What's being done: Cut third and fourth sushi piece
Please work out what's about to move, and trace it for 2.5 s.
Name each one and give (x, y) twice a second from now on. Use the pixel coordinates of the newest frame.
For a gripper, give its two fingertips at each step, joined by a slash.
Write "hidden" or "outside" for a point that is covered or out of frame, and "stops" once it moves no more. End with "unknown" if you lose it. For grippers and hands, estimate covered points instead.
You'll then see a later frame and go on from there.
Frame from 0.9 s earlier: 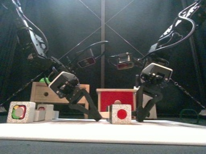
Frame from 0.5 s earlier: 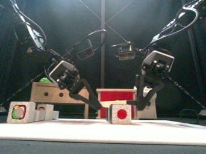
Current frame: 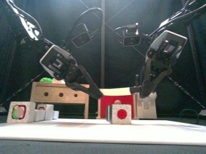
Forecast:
toy knife with black handle: (124, 91) (125, 97) (125, 106) (125, 113) (125, 114) (125, 115)
robot's left gripper: (91, 87)/(89, 87) (91, 93)/(89, 92) (90, 101)/(89, 100) (88, 114)/(86, 114) (88, 114)/(86, 113) (85, 111)/(83, 110)
robot's right gripper: (145, 88)/(143, 91) (148, 96)/(145, 98) (150, 104)/(147, 105) (151, 113)/(149, 114) (151, 113)/(149, 114) (153, 110)/(150, 111)

